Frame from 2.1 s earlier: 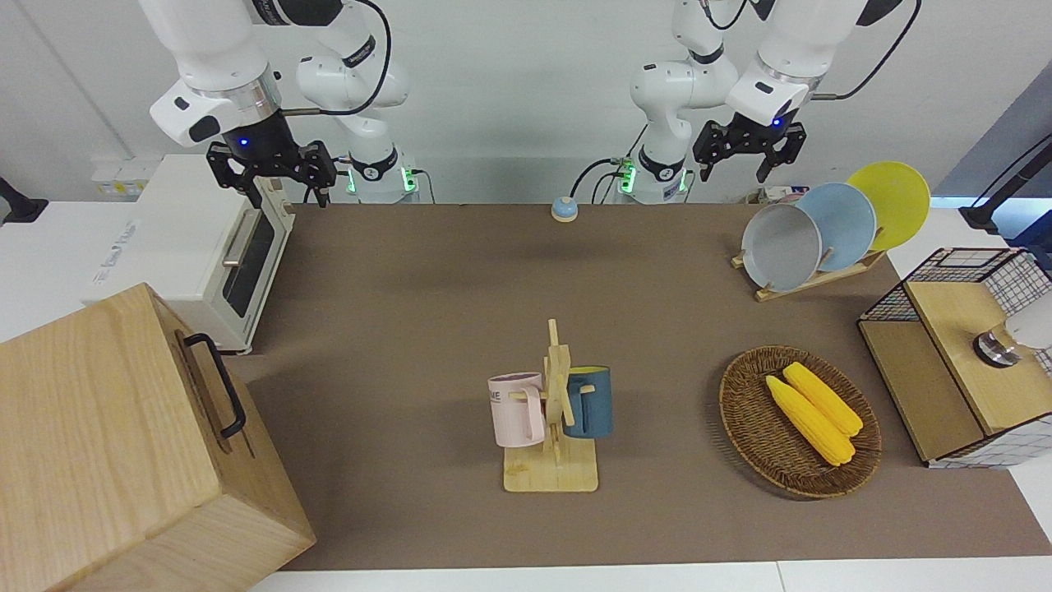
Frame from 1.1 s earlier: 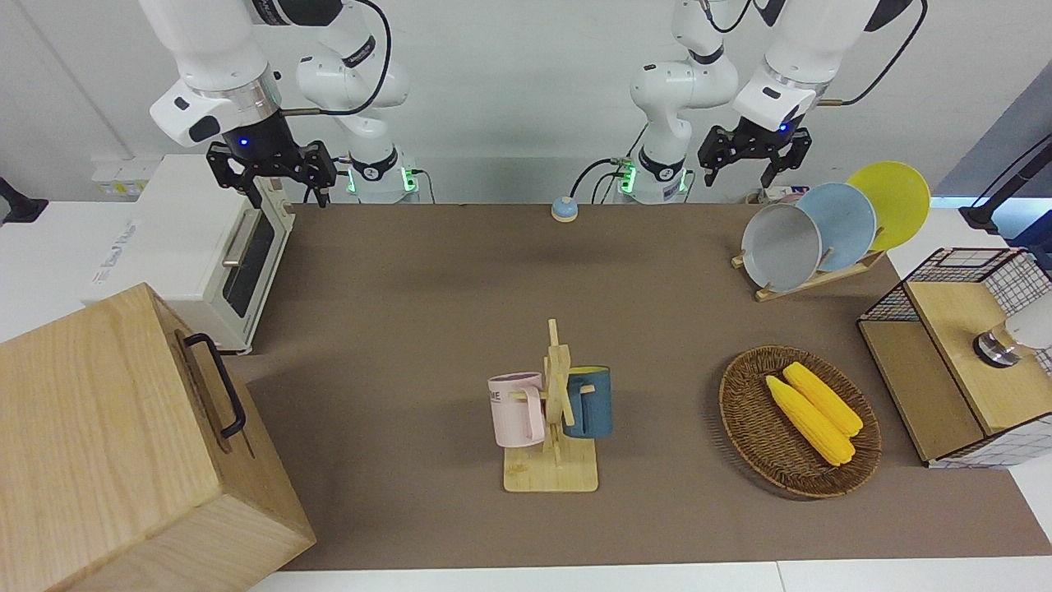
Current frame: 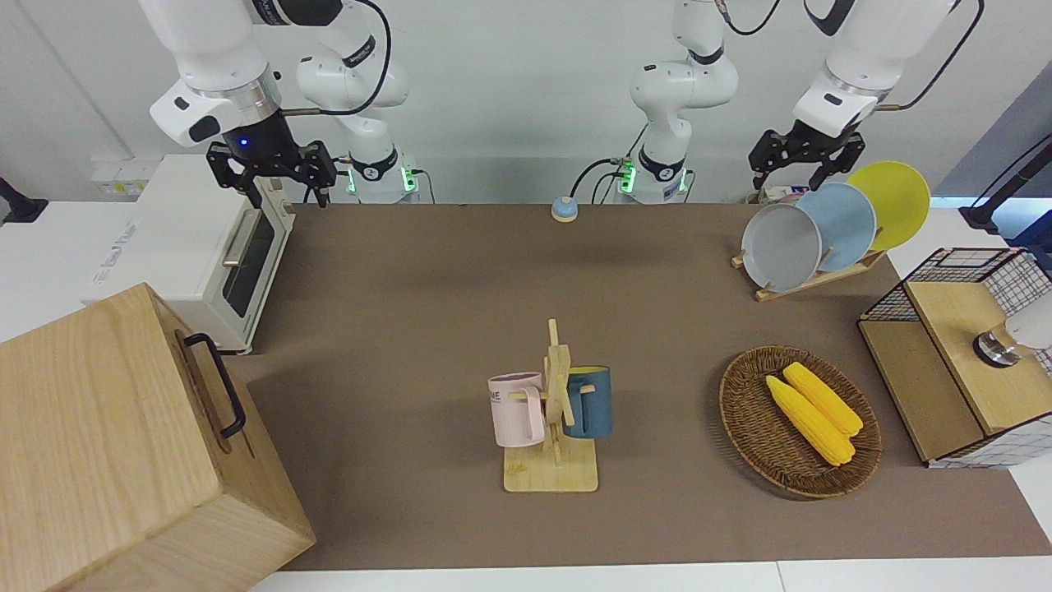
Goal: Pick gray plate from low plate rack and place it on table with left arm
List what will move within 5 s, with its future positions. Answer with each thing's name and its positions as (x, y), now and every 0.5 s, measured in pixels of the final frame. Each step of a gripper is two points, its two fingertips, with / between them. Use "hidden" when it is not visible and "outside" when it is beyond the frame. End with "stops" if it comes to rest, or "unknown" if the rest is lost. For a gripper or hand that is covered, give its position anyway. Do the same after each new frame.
gray plate: (781, 247) (781, 247) (781, 247) (781, 247) (781, 247) (781, 247) (781, 246) (782, 245) (784, 242) (791, 223) (789, 200)
robot's left gripper: (760, 186)/(812, 186) (808, 187)/(857, 188) (805, 206)/(852, 207) (809, 221)/(854, 222) (797, 233)/(841, 234) (786, 243)/(829, 244) (788, 246)/(817, 246) (800, 247)/(805, 247) (801, 244)/(806, 244) (813, 227)/(817, 227) (814, 196)/(818, 197)

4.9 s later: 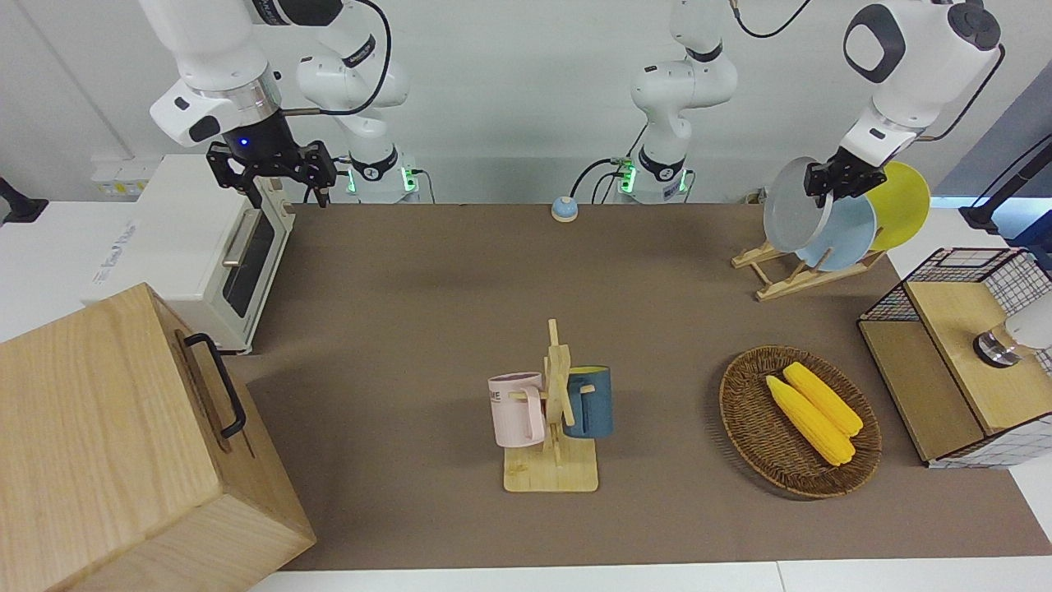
gray plate: (797, 206) (766, 186) (715, 183) (681, 202) (664, 224) (659, 239) (655, 254) (654, 265) (657, 273) stops
robot's left gripper: (817, 205)/(822, 205) (787, 187)/(792, 187) (738, 187)/(742, 188) (705, 210)/(708, 211) (686, 233)/(689, 234) (678, 253)/(681, 254) (676, 265)/(679, 267) (675, 267)/(689, 277) (689, 265)/(720, 284) (704, 262)/(745, 273) (723, 237)/(772, 243)

